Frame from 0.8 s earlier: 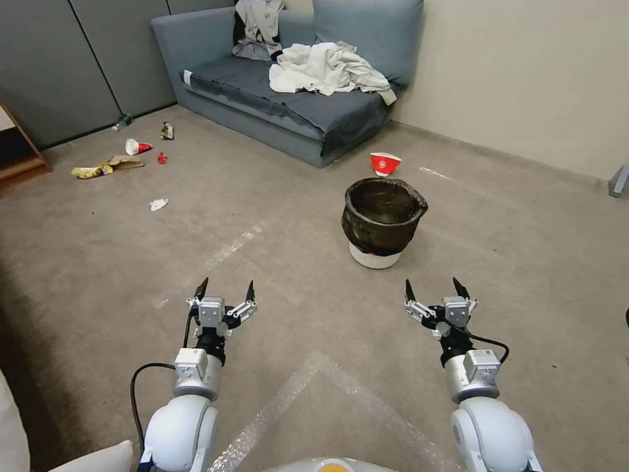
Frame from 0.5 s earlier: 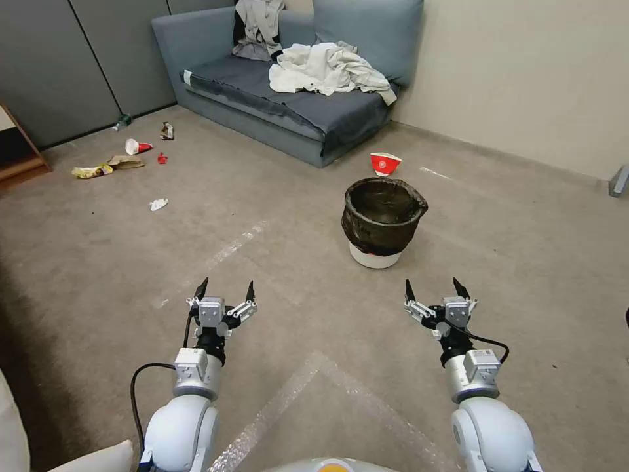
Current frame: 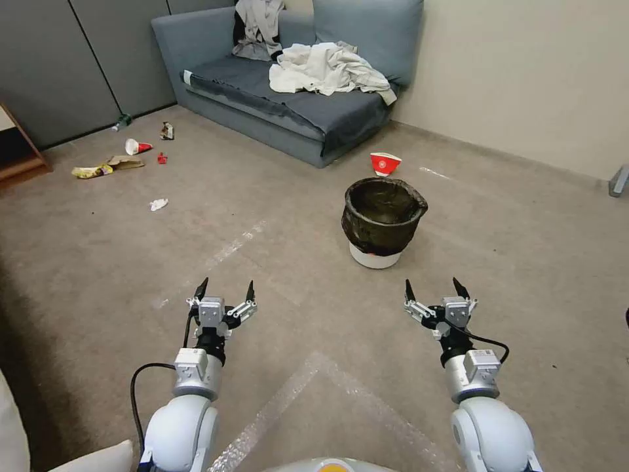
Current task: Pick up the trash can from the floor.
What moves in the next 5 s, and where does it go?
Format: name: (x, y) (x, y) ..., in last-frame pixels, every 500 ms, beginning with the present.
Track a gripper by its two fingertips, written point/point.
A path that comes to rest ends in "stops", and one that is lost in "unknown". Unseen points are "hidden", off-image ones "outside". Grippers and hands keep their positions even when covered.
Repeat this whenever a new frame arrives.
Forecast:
trash can with black liner: (381, 222) (381, 222) (381, 222) (381, 222) (357, 220) (334, 219) (314, 219) (311, 226) (309, 246) (308, 273) (308, 300)
robot's left gripper: (209, 279)/(254, 281) (209, 279)/(254, 281) (189, 277)/(239, 278) (141, 274)/(207, 273) (141, 272)/(207, 272) (142, 273)/(208, 272) (142, 271)/(207, 271) (142, 266)/(208, 267) (144, 262)/(208, 264) (139, 262)/(203, 263) (146, 251)/(207, 254)
robot's right gripper: (454, 276)/(407, 277) (454, 276)/(407, 277) (465, 272)/(414, 271) (491, 268)/(431, 264) (490, 269)/(430, 265) (492, 269)/(432, 264) (491, 269)/(432, 264) (491, 270)/(432, 264) (490, 273)/(432, 266) stops

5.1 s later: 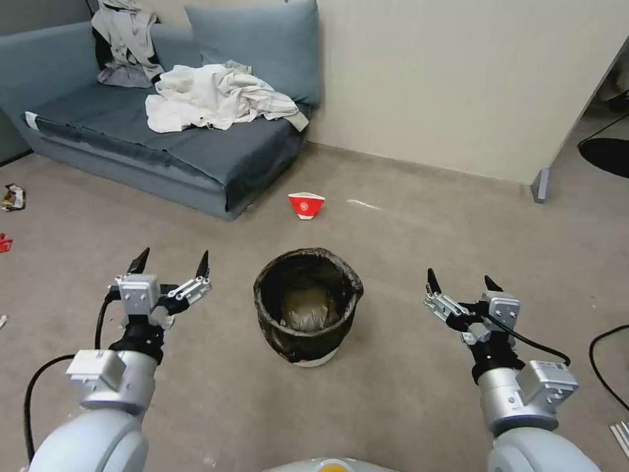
trash can with black liner: (308, 306) (309, 304) (309, 304) (309, 304) (309, 304) (308, 304) (308, 302) (312, 294) (314, 275) (302, 268) (295, 283)
robot's left gripper: (151, 250)/(210, 252) (195, 248)/(242, 250) (231, 269)/(273, 271) (250, 285)/(288, 285) (251, 285)/(289, 283) (253, 293)/(290, 289) (259, 292)/(283, 290) (270, 279)/(273, 278) (273, 256)/(275, 255) (244, 244)/(246, 244) (242, 272)/(244, 271)
robot's right gripper: (486, 273)/(430, 266) (476, 285)/(424, 279) (471, 295)/(421, 288) (467, 299)/(418, 295) (467, 302)/(417, 298) (467, 302)/(417, 298) (462, 302)/(413, 299) (462, 301)/(413, 298) (461, 300)/(412, 297) (466, 293)/(416, 290) (467, 291)/(417, 288)

